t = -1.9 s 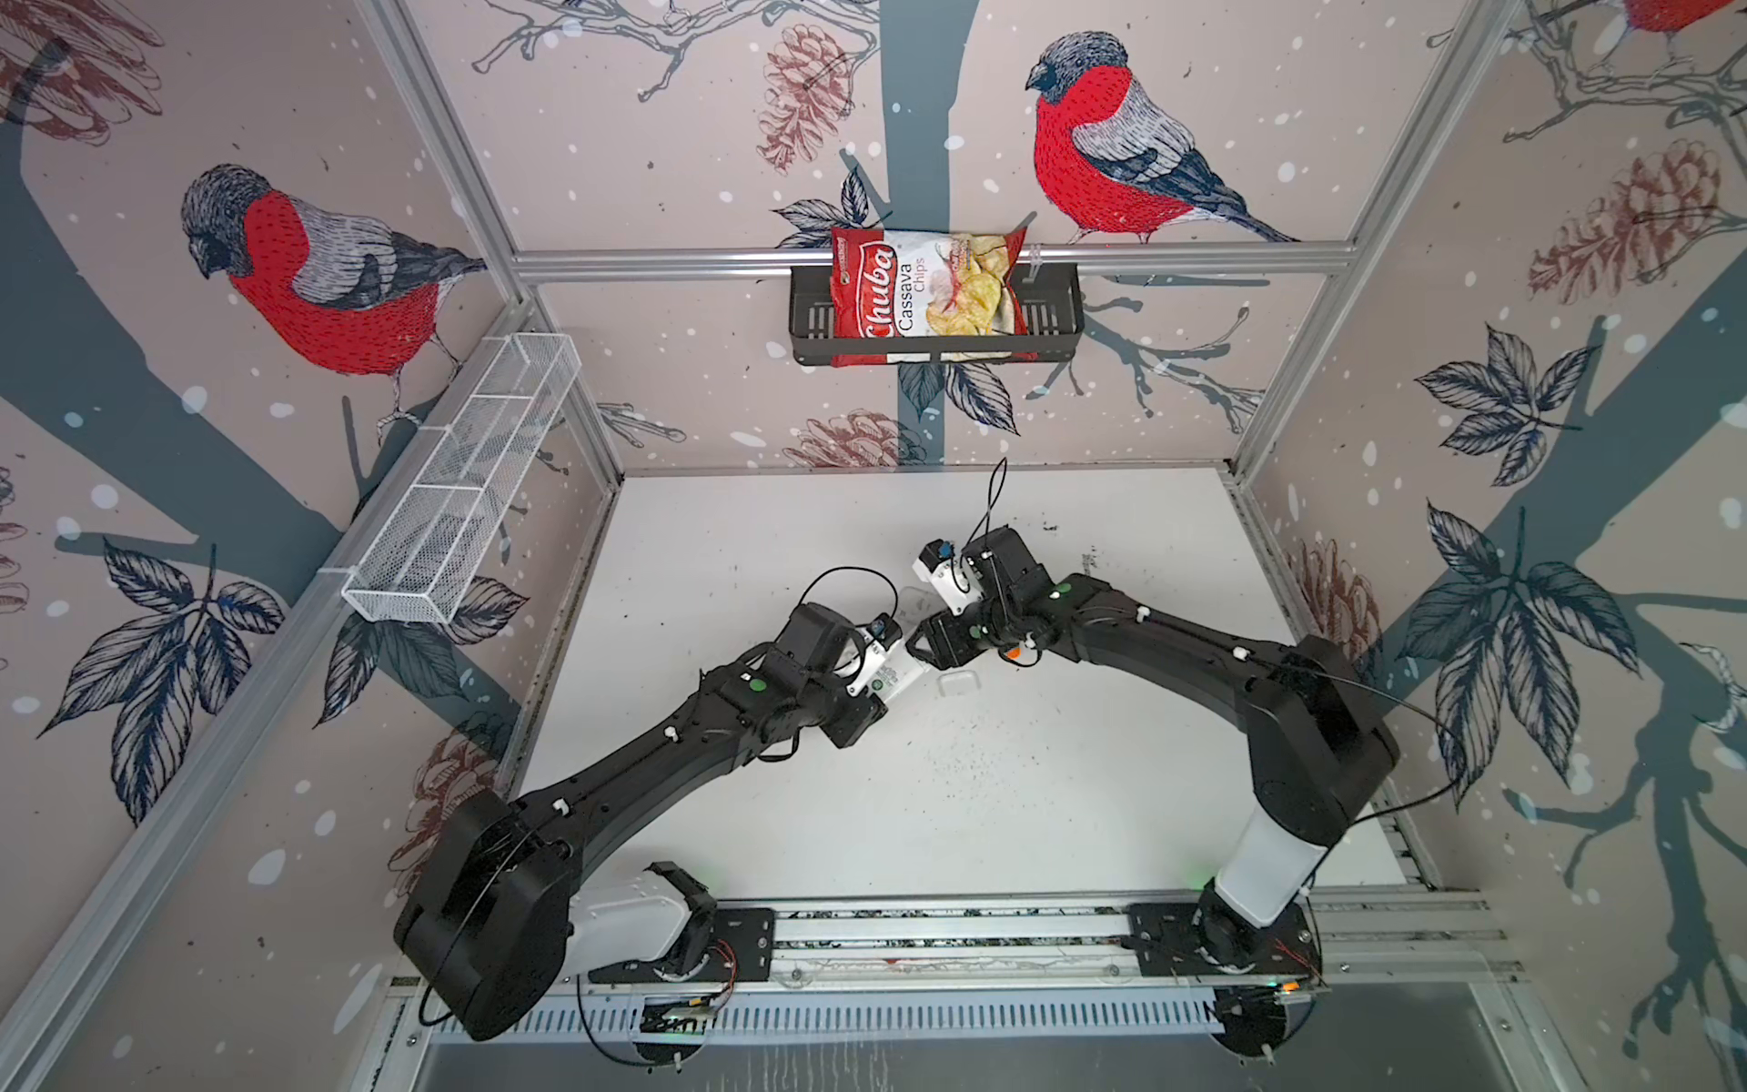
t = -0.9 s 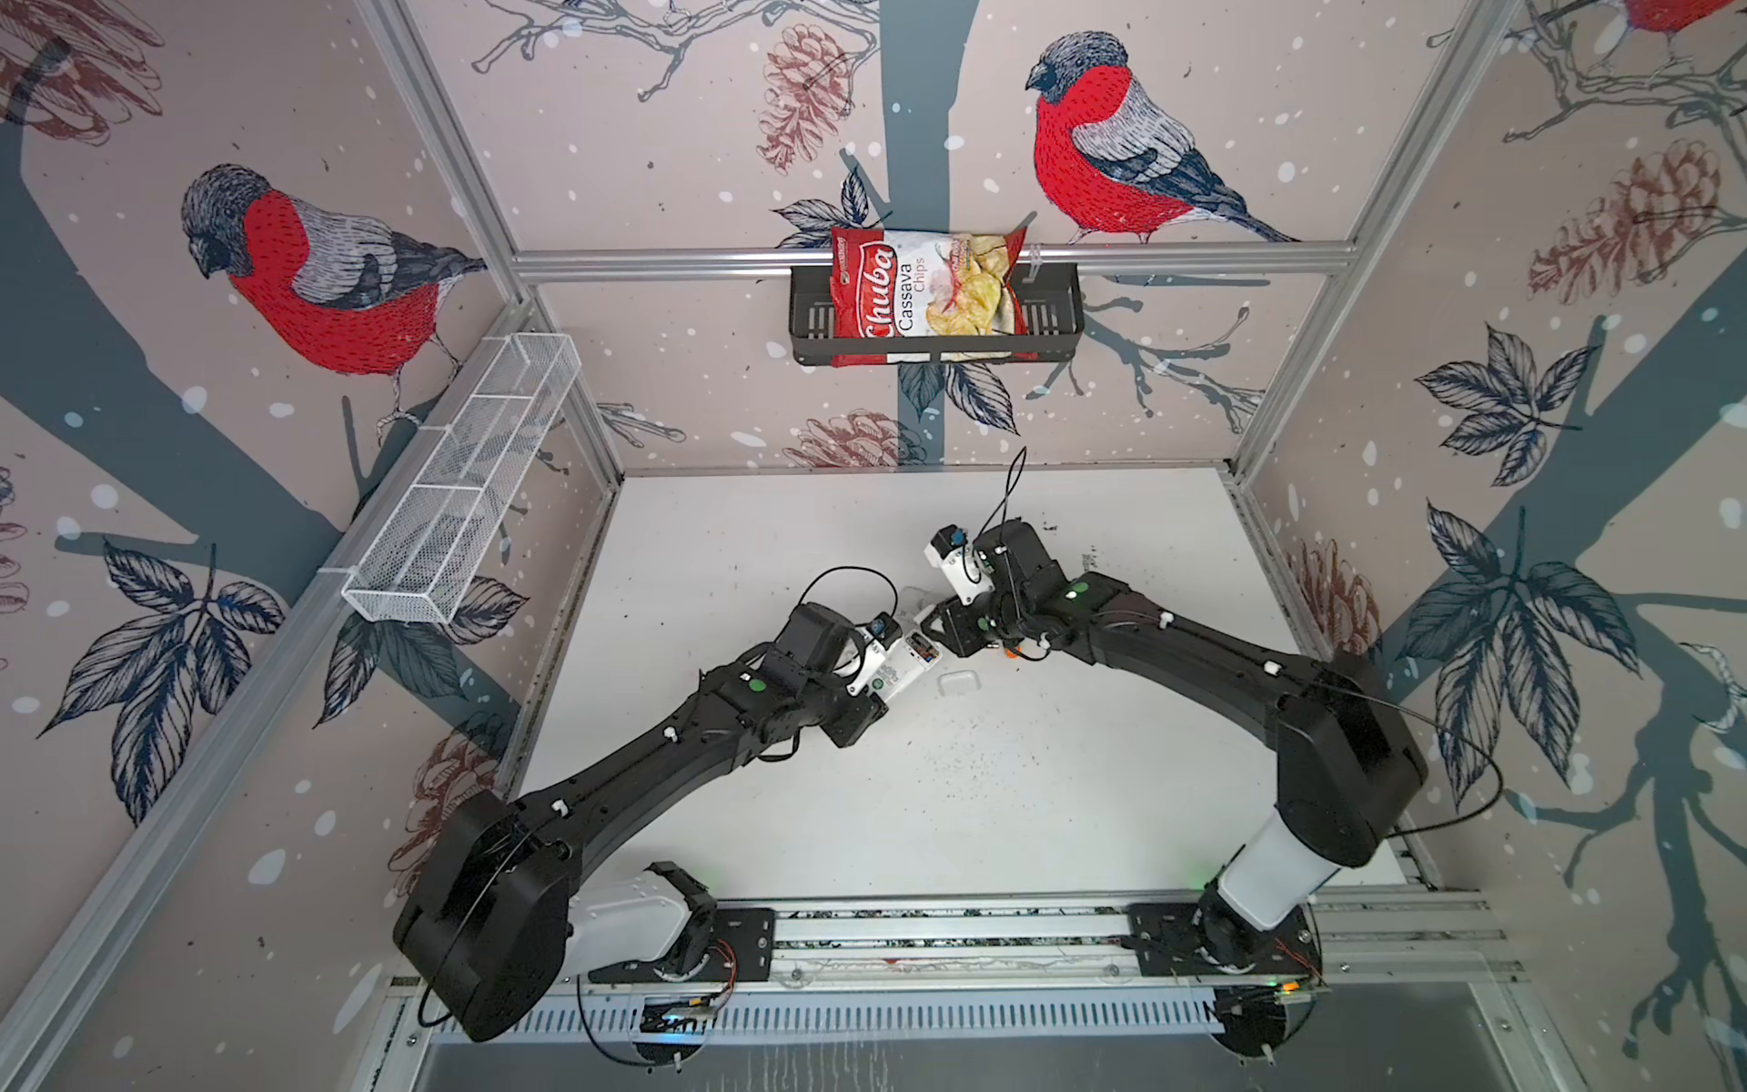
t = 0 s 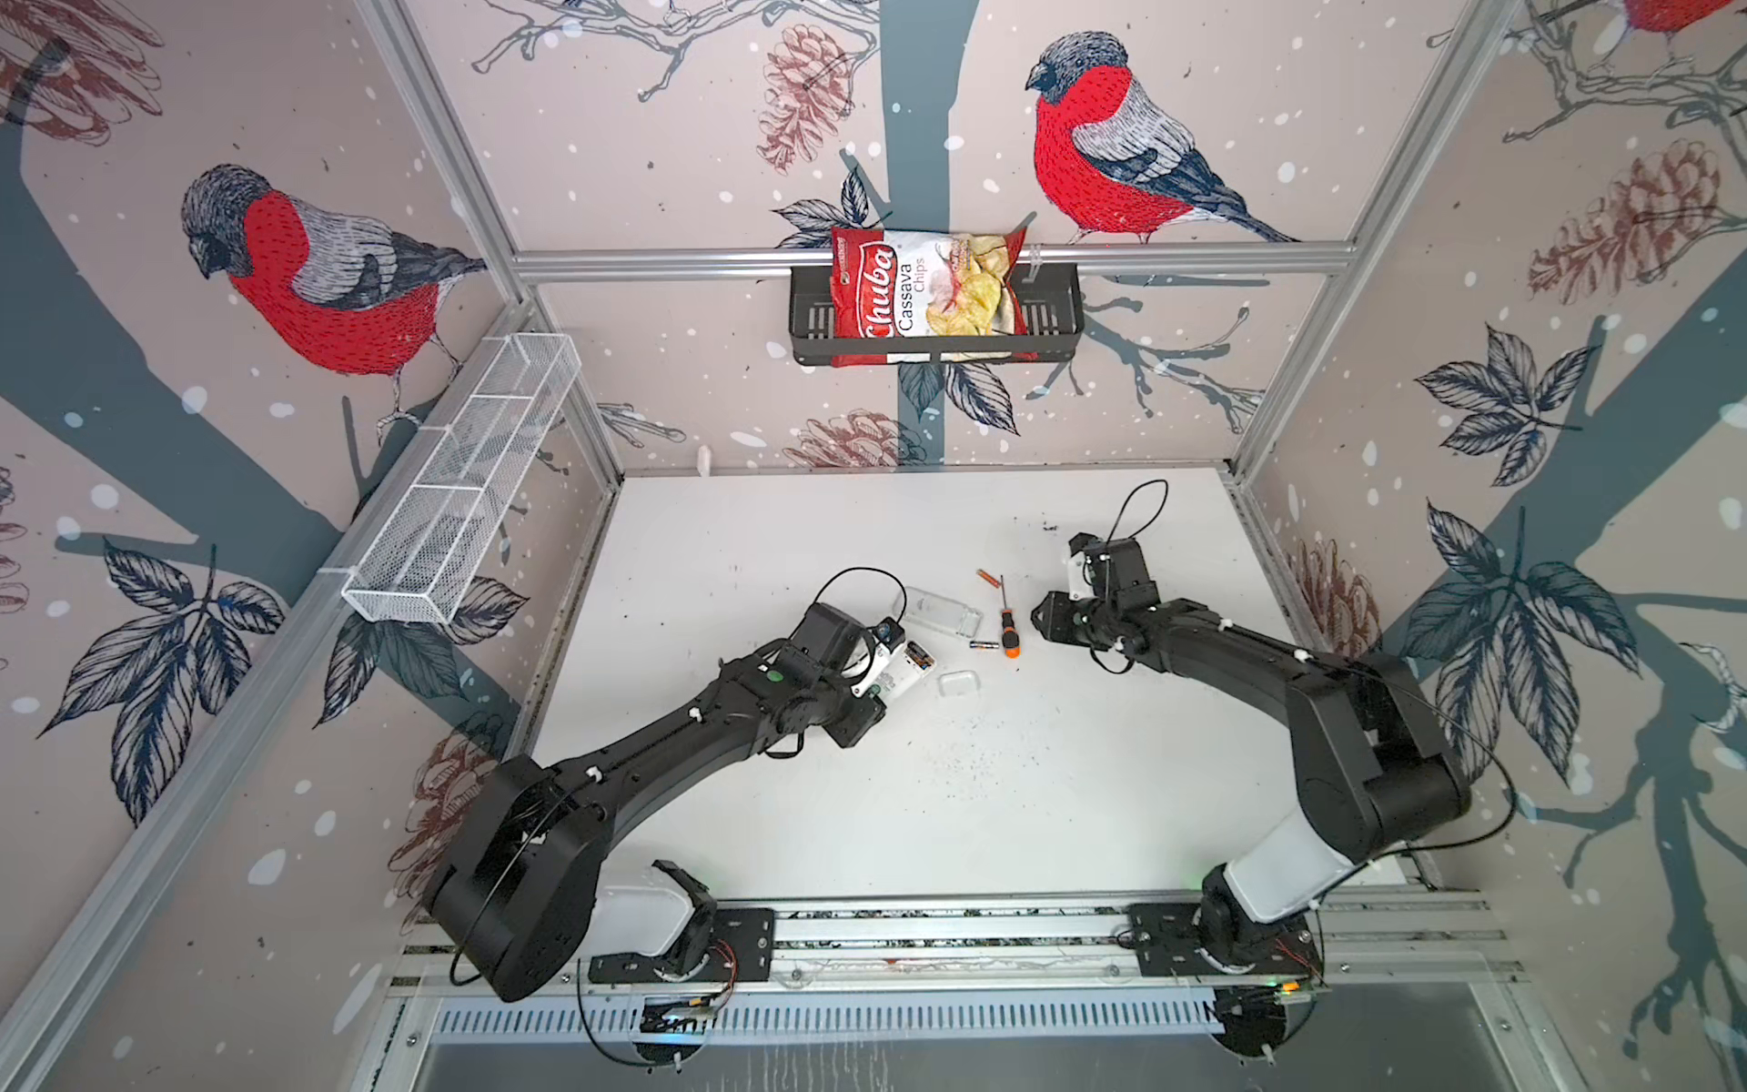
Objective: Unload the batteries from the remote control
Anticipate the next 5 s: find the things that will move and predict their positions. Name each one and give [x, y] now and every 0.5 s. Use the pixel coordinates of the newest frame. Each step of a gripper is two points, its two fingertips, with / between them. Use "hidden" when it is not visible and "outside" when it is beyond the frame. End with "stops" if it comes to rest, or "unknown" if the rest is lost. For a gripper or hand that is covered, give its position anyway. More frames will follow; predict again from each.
orange and black screwdriver: [1007, 622] [1007, 622] [1007, 622] [1007, 622] [1007, 622] [1007, 622] [1007, 622] [1007, 622] [1005, 622] [987, 620] [931, 638]
small black battery: [914, 658] [912, 669] [909, 685] [909, 684] [909, 688] stops
small black battery: [920, 652] [917, 663] [914, 682] [914, 682] [915, 686] [917, 702] stops
robot's left gripper: [856, 688]/[881, 714] [852, 697]/[877, 723] [850, 711]/[874, 737] [842, 700]/[881, 741] [828, 688]/[876, 730] [801, 674]/[851, 712] [779, 618]/[846, 642] [754, 613]/[829, 615] [750, 622]/[822, 613] [783, 627]/[844, 619] [836, 619]/[868, 613]
robot's right gripper: [1031, 615]/[1047, 617] [1026, 608]/[1046, 611] [1013, 611]/[1034, 613] [1001, 612]/[1026, 613] [1001, 610]/[1026, 611] [1000, 612]/[1027, 613] [997, 633]/[1025, 632] [1001, 642]/[1024, 641] [1005, 637]/[1021, 636] [1001, 639]/[1018, 636] [927, 667]/[940, 656]

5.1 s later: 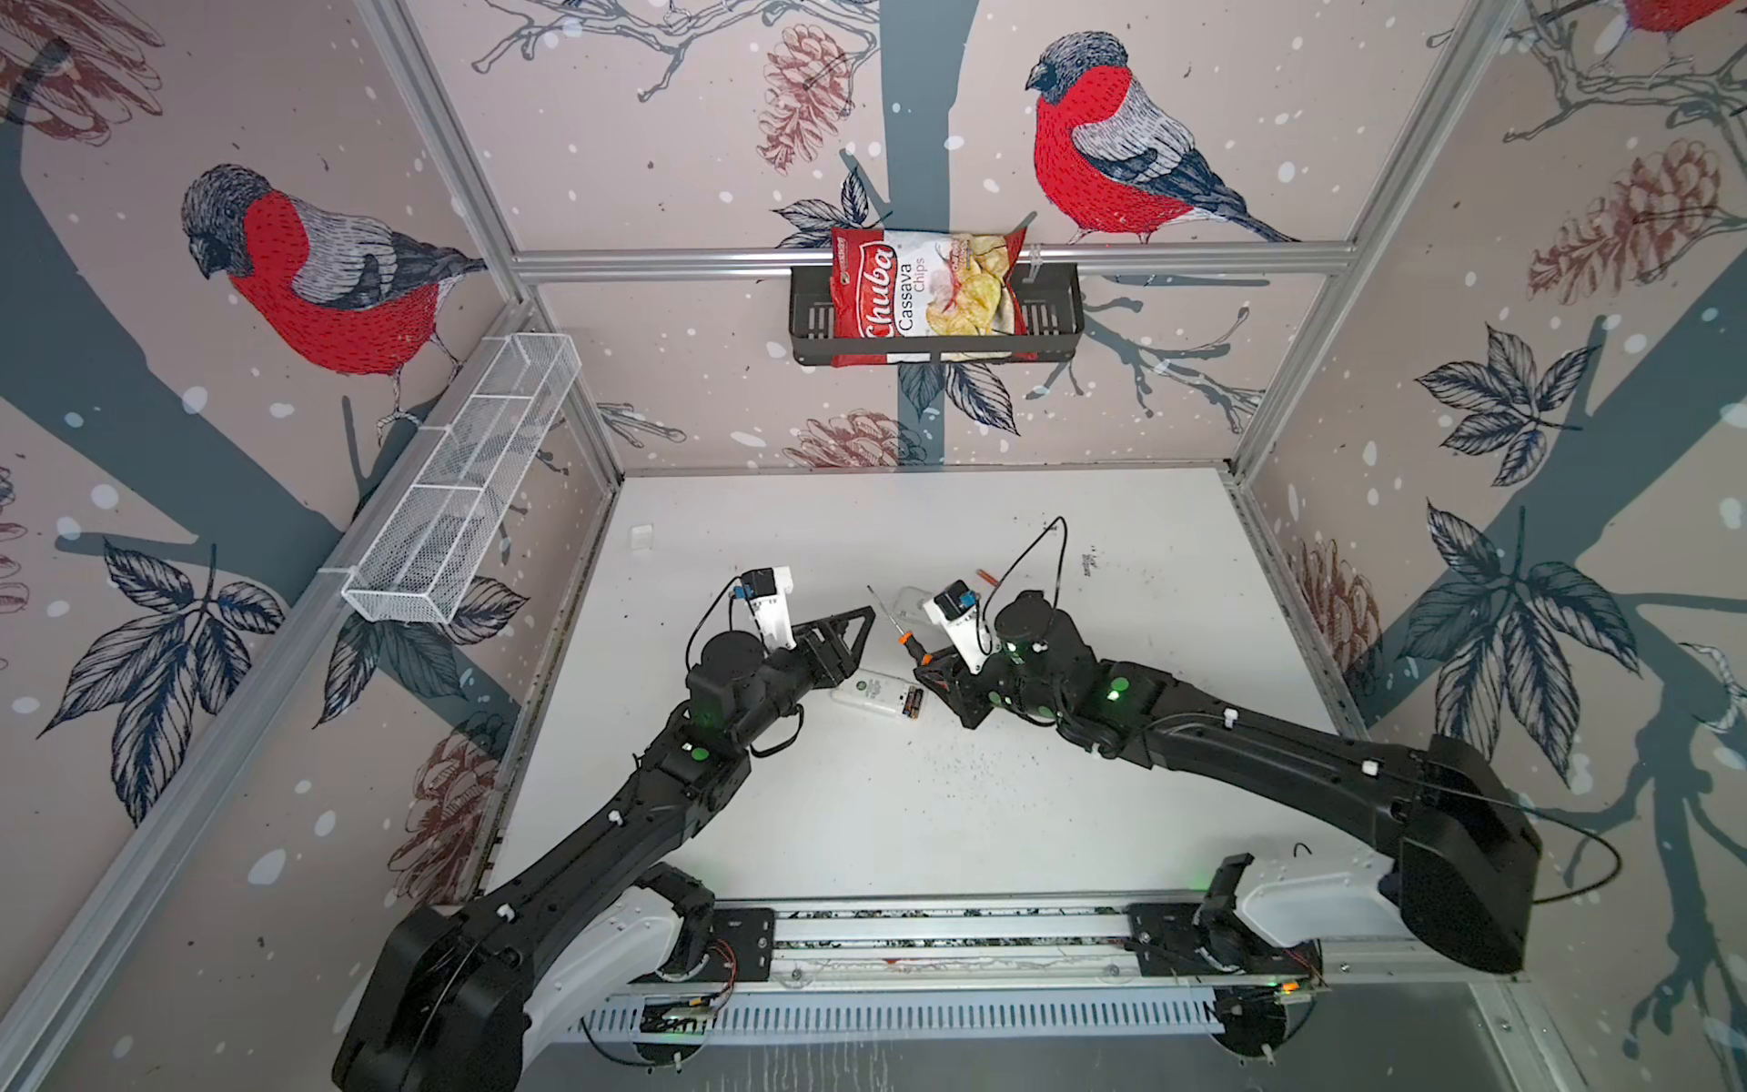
orange and black screwdriver: [912, 644] [898, 655] [898, 652] [905, 644] [916, 629] [916, 615] [917, 609] [919, 604] [949, 600] [972, 623] [976, 666]
robot's left gripper: [846, 616]/[871, 611] [863, 606]/[875, 602] [882, 597]/[883, 597] [876, 590]/[877, 589] [879, 571]/[879, 570] [888, 557]/[888, 556] [885, 554]/[885, 554] [882, 556]/[883, 555] [879, 571]/[892, 557] [826, 615]/[862, 600] [800, 646]/[842, 628]
robot's right gripper: [917, 672]/[929, 660] [900, 681]/[912, 667] [905, 679]/[917, 665] [941, 662]/[977, 628] [936, 648]/[960, 621] [908, 620]/[924, 599] [898, 607]/[907, 595] [900, 603]/[903, 599] [937, 588]/[941, 585] [979, 644]/[986, 639] [972, 677]/[981, 672]

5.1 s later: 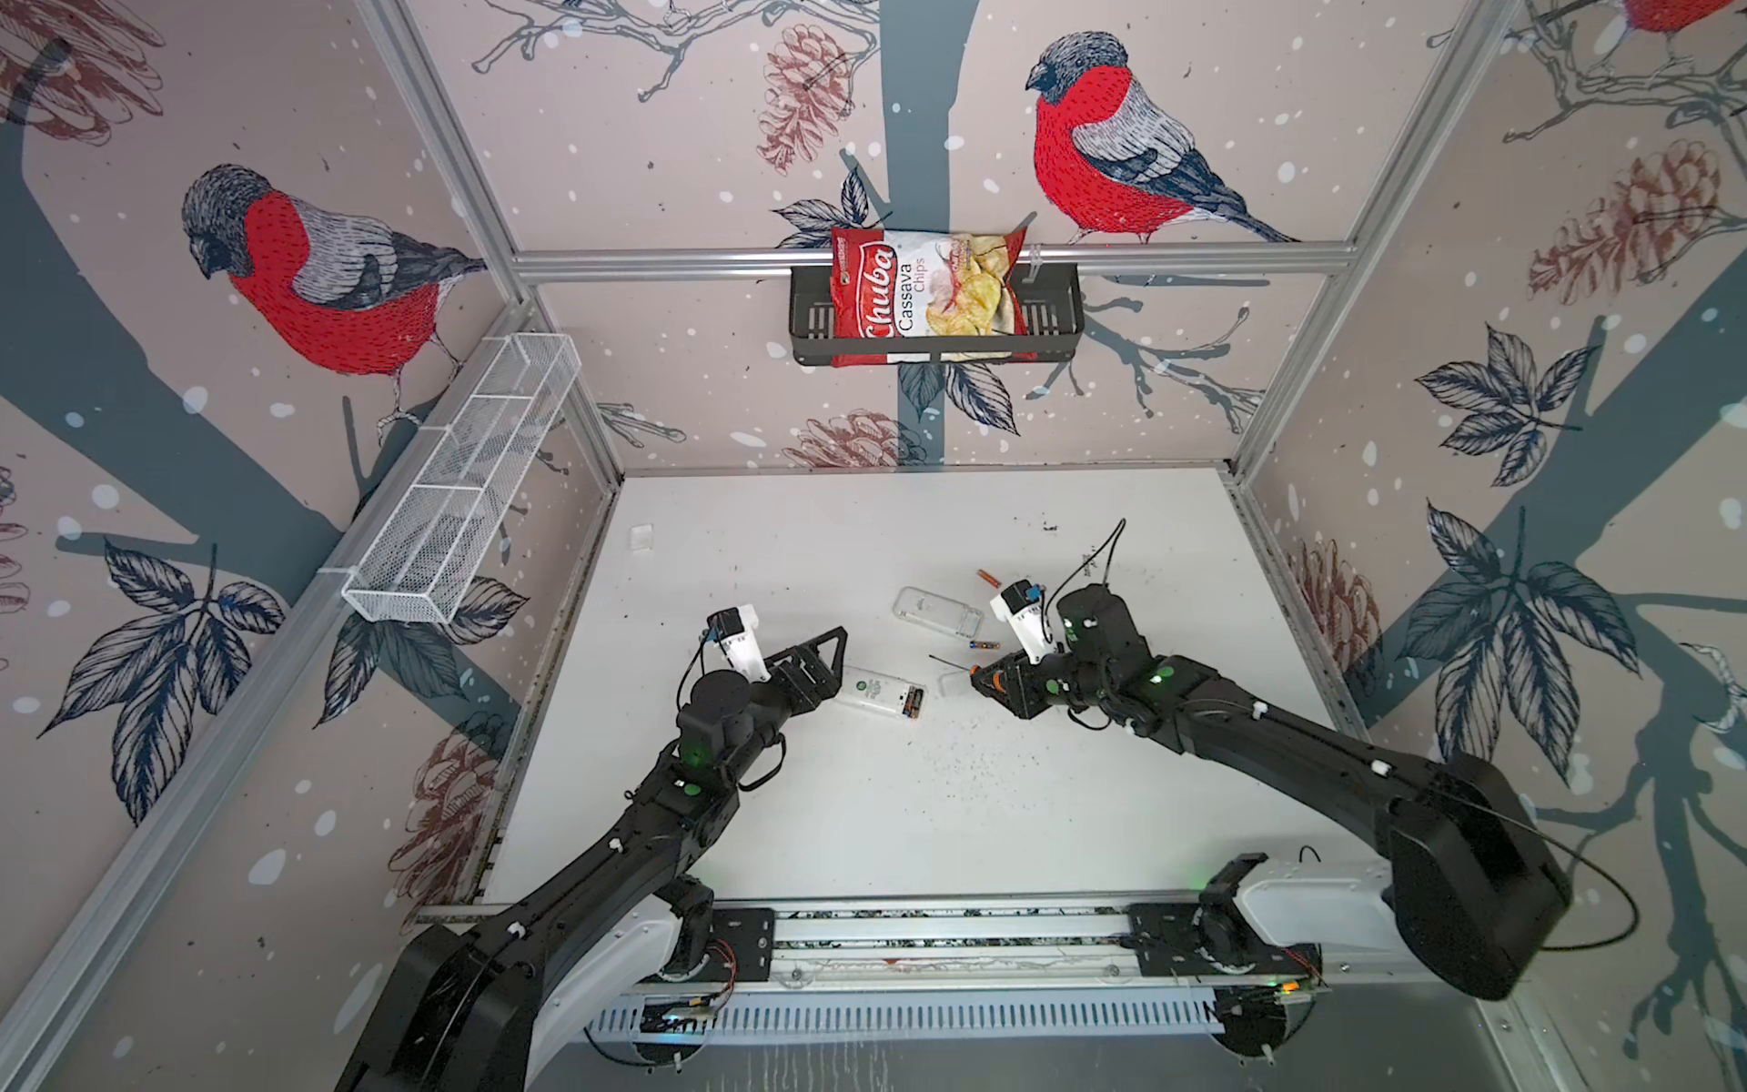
orange and black screwdriver: [977, 674] [969, 666] [972, 677] [972, 686] [972, 694] [967, 703] stops
robot's left gripper: [800, 647]/[842, 631] [803, 651]/[846, 634] [802, 651]/[845, 635] [802, 654]/[851, 643] [832, 667]/[870, 663] [839, 671]/[874, 669] [847, 680]/[877, 679] [844, 665]/[880, 663] [832, 669]/[883, 671] stops
robot's right gripper: [972, 679]/[981, 675] [966, 670]/[973, 670] [970, 681]/[975, 684] [977, 693]/[982, 696] [970, 698]/[977, 700] [964, 707]/[972, 708] stops

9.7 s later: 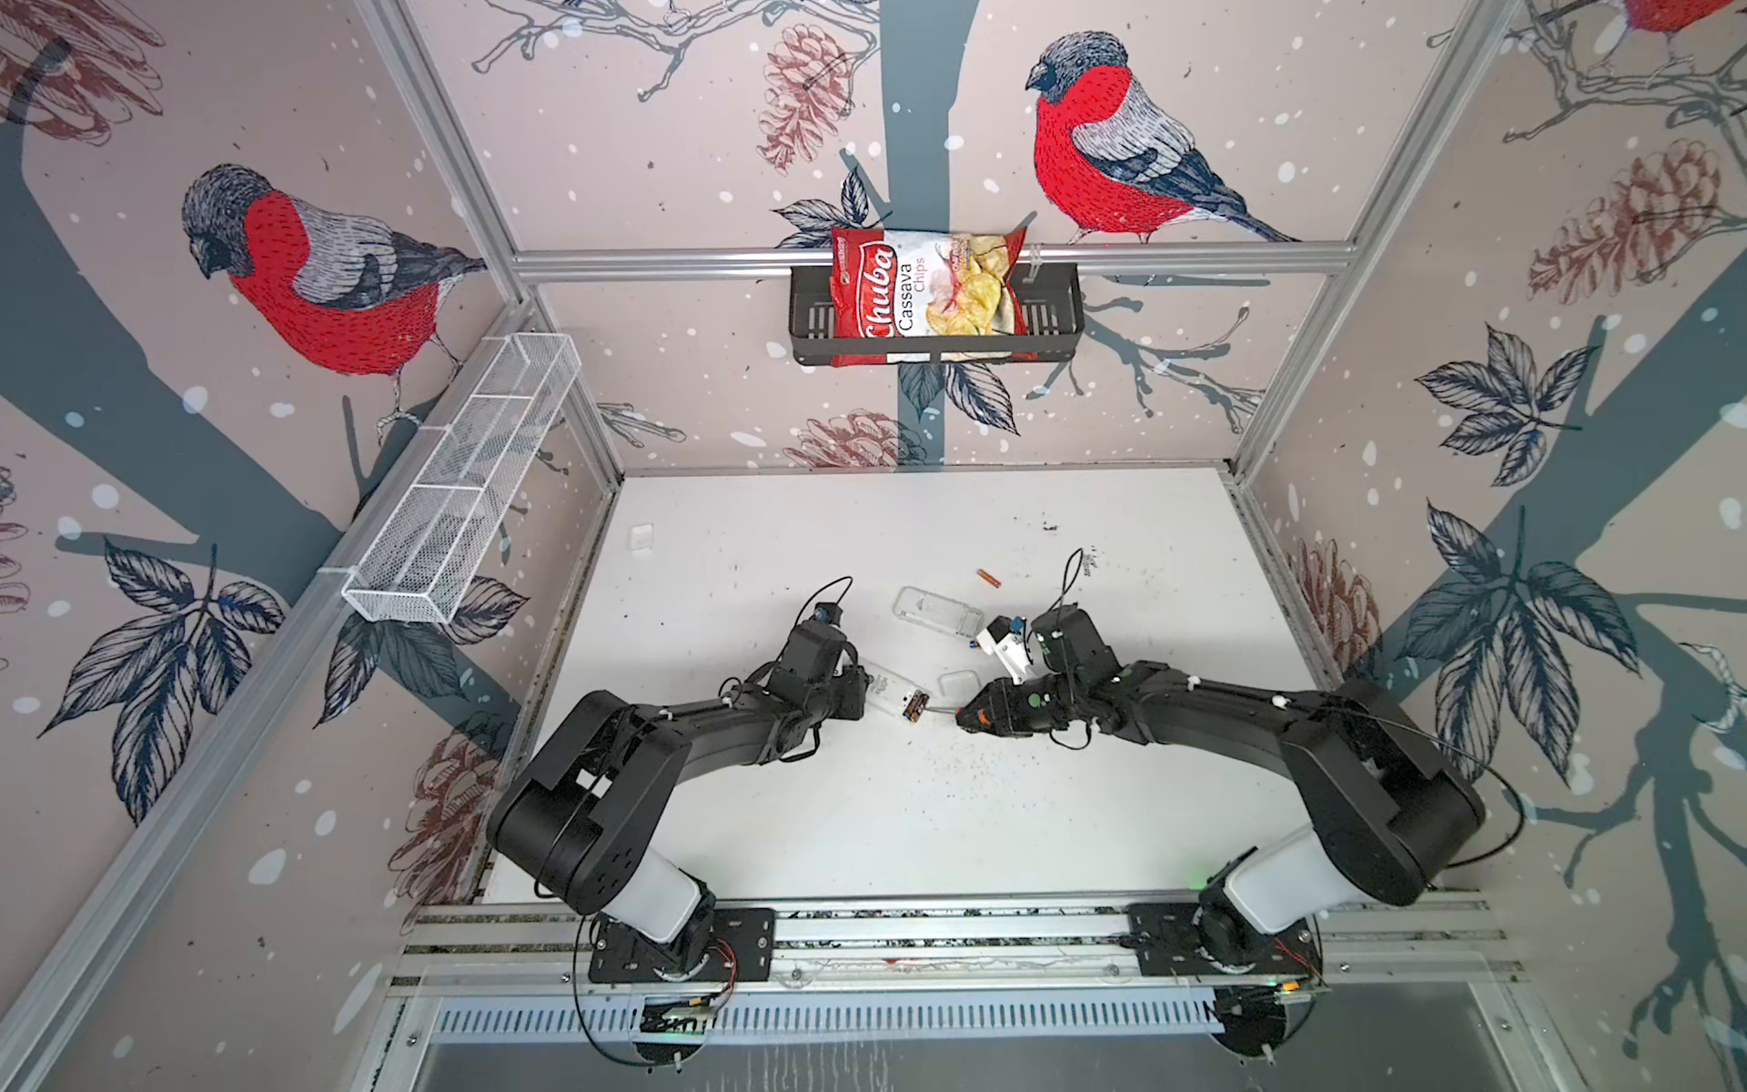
orange and black screwdriver: [966, 715] [972, 715] [970, 719] [970, 718] [972, 713] [972, 711] [974, 717] [971, 719] [975, 713] [1011, 728] [1015, 745]
small black battery: [912, 704] [912, 704] [912, 704] [912, 704] [913, 704] [914, 704] [914, 704] [923, 728] [948, 780] [976, 815] [982, 821]
robot's right gripper: [957, 720]/[966, 721] [963, 719]/[972, 719] [962, 725]/[970, 725] [961, 726]/[970, 727] [959, 712]/[967, 713] [966, 715]/[973, 715] [967, 723]/[975, 724] [962, 726]/[969, 726] [958, 709]/[965, 710] [1004, 737]/[1014, 737] [1020, 779]/[1031, 779]

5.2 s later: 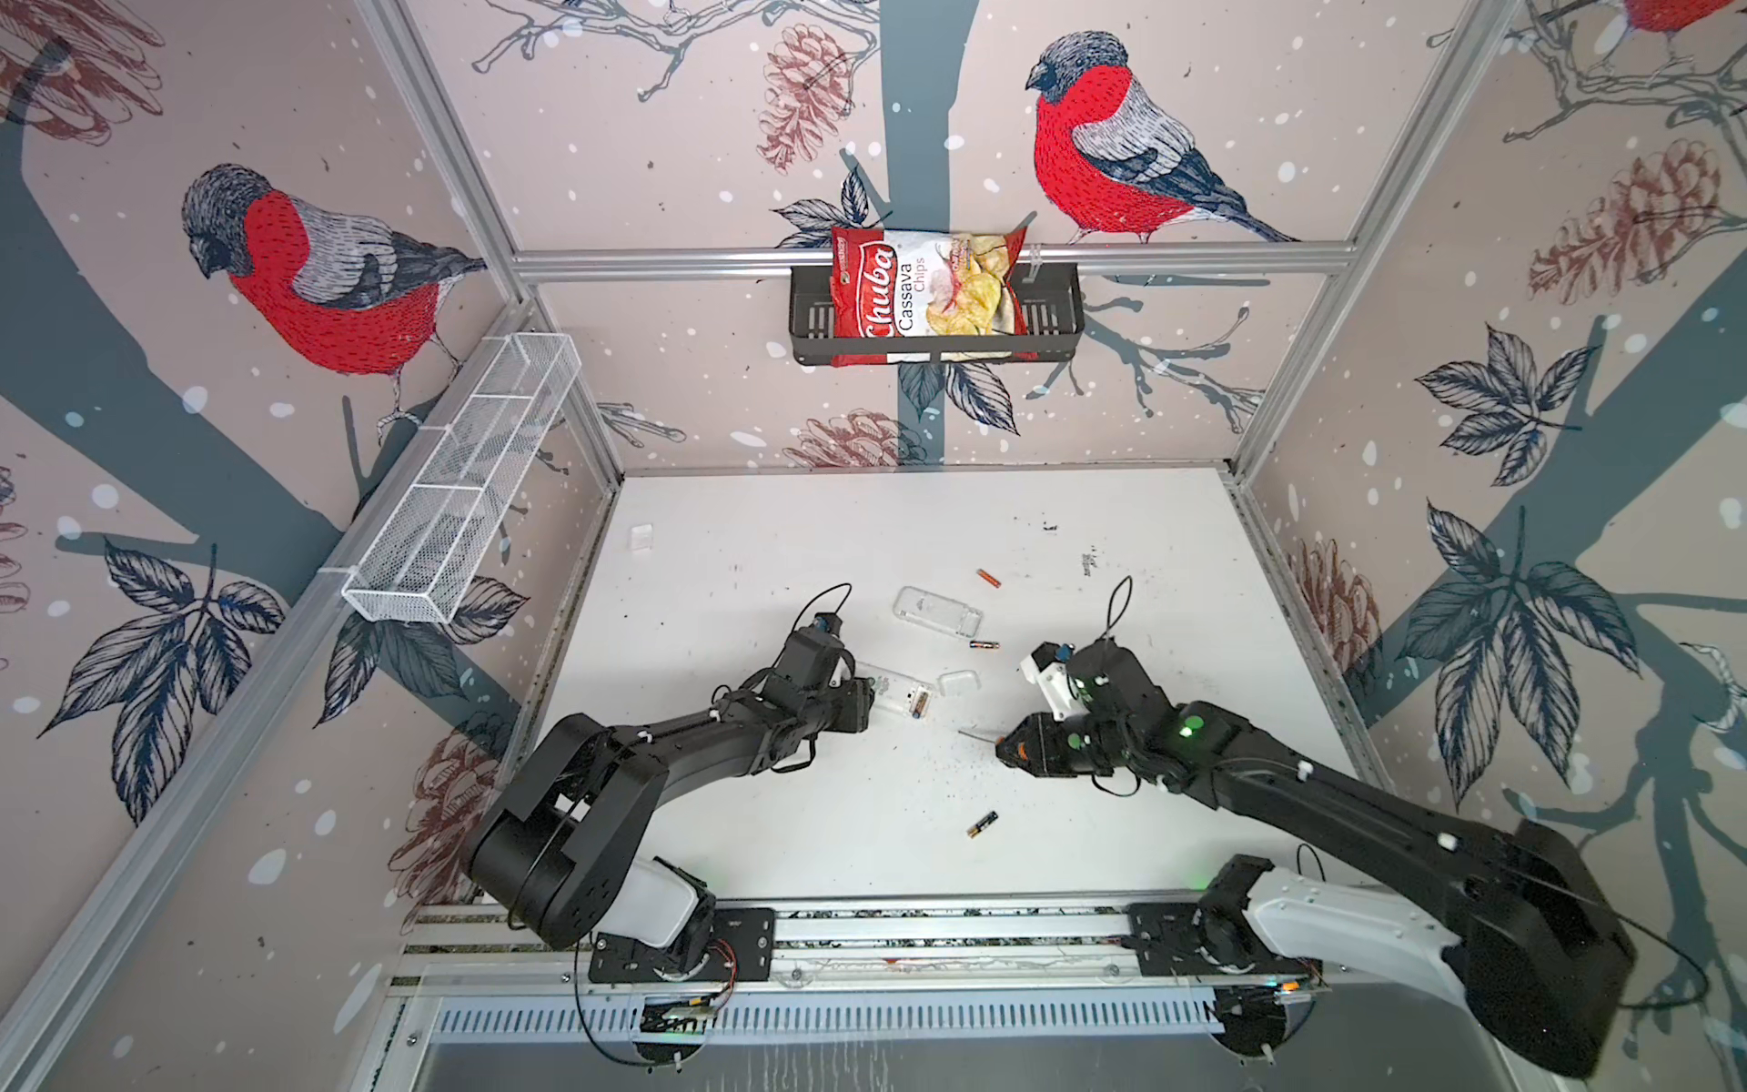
orange and black screwdriver: [1007, 745] [974, 723] [969, 723] [969, 721] [969, 719] [966, 713] [968, 709] [967, 707] [964, 700] [967, 692] [972, 685]
small black battery: [923, 704] [923, 704] [923, 704] [922, 704] [920, 704] [917, 702] [917, 699] [918, 695] [914, 686] [915, 672] [920, 650]
robot's right gripper: [997, 751]/[1008, 752] [966, 730]/[976, 731] [961, 729]/[971, 729] [965, 727]/[974, 728] [963, 723]/[972, 724] [958, 723]/[966, 724] [960, 710]/[968, 711] [957, 725]/[966, 726] [956, 707]/[964, 708] [959, 695]/[967, 697] [977, 685]/[985, 686]

